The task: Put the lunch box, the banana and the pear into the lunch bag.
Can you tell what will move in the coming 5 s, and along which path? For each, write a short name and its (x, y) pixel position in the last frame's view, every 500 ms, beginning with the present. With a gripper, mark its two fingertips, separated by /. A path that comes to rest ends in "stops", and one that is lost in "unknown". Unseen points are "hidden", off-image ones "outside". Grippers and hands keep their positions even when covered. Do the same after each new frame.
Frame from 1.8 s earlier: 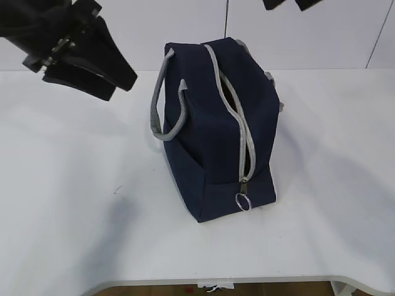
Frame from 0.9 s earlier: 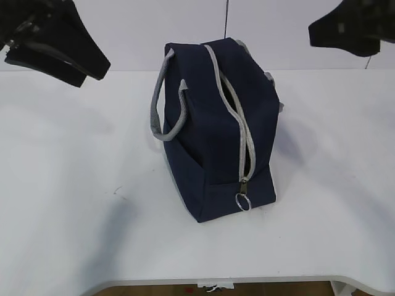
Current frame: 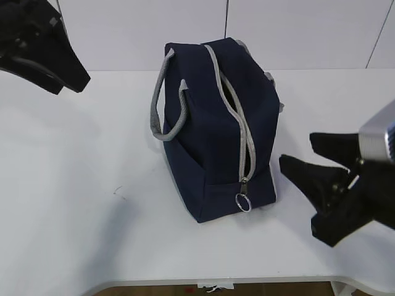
robot's right gripper: (281, 164)/(308, 142) (253, 223)/(275, 200) (243, 226)/(265, 208) (235, 223)/(256, 207) (231, 223)/(252, 208) (236, 216)/(247, 208) (243, 211)/(243, 211) (251, 210)/(251, 210) (254, 197)/(254, 197) (259, 185)/(259, 185) (252, 157)/(252, 157)

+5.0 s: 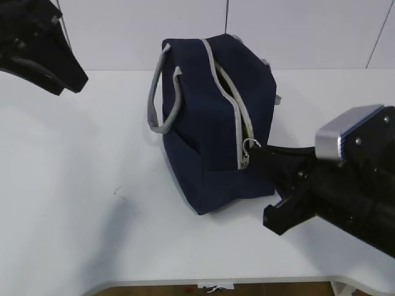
navy lunch bag with grey handles: (215, 121) (214, 114) (206, 106) (198, 99) (192, 92) (189, 90) (188, 90) (187, 88) (187, 92) (186, 97) (181, 101)
robot's left gripper: (64, 88)/(82, 86) (64, 88)/(82, 86) (64, 88)/(82, 86) (73, 88)/(91, 85) (83, 90)/(100, 88) (89, 72)/(109, 68) (127, 83)/(149, 80) (143, 97)/(164, 93) (160, 106)/(176, 104) (159, 114)/(160, 114) (127, 121)/(127, 121)
robot's right gripper: (252, 157)/(252, 157) (241, 114)/(241, 114) (228, 53)/(228, 53) (204, 19)/(204, 19) (191, 11)/(191, 11) outside (182, 0)/(183, 0) outside outside stops

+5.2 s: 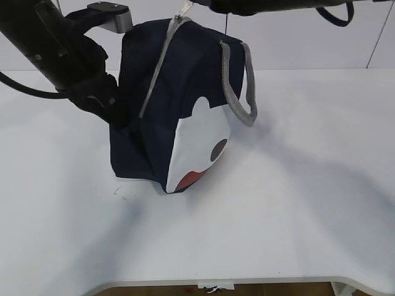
navy lunch bag with grey handles: (178, 102) (180, 108) (178, 111) (176, 114) (174, 114) (169, 124) (167, 127) (165, 129) (157, 128) (145, 127) (136, 128)
robot's left gripper: (122, 123)/(123, 123) (120, 124)/(120, 124) (117, 126)/(118, 126) (113, 131)/(113, 131) (112, 131)/(113, 132) (102, 124)/(119, 134) (115, 65)/(136, 73) (136, 76)/(139, 78) (122, 84)/(122, 84) (101, 69)/(101, 69) (90, 60)/(90, 60)
robot's right gripper: outside (231, 12)/(231, 12) (206, 25)/(206, 25) (229, 14)/(229, 14) (230, 9)/(230, 9) (214, 30)/(214, 30) (210, 37)/(210, 37) (208, 32)/(208, 32) (209, 32)/(209, 32) (234, 32)/(234, 32) (234, 58)/(234, 58)

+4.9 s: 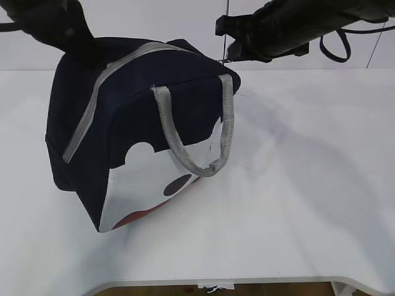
navy lunch bag with grey handles: (136, 126) (135, 132) (130, 132) (130, 133) (129, 134) (128, 134) (127, 124) (122, 110) (115, 99) (119, 106) (128, 123)
robot's left gripper: (92, 60)/(92, 60) (85, 59)/(91, 62) (87, 18)/(107, 28) (131, 27)/(149, 34) (152, 45)/(169, 50) (165, 60)/(167, 60) (159, 47)/(159, 48) (148, 23)/(149, 23) (142, 6)/(143, 7) (150, 28)/(151, 28) (161, 53)/(162, 53)
robot's right gripper: (235, 55)/(235, 55) (235, 58)/(235, 58) (226, 53)/(226, 53) (223, 52)/(223, 52) (223, 51)/(223, 51) (223, 52)/(223, 52) (223, 51)/(223, 51) (221, 61)/(221, 61) (219, 68)/(219, 69) (220, 69)/(221, 69) (214, 72)/(233, 75)

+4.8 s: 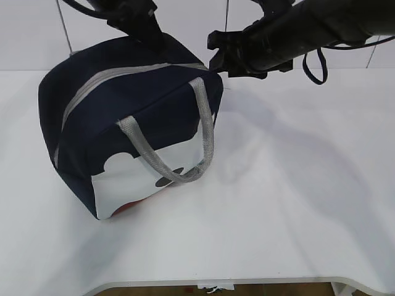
navy lunch bag with grey handles: (128, 121) (128, 128) (125, 129) (127, 125) stops
robot's left gripper: (159, 46)/(160, 46) (157, 57)/(158, 57) (139, 57)/(152, 60) (83, 11)/(101, 15) outside outside stops
robot's right gripper: (213, 68)/(228, 72) (234, 83)/(254, 80) (256, 84)/(278, 80) (293, 65)/(318, 60) (372, 84)/outside outside outside stops

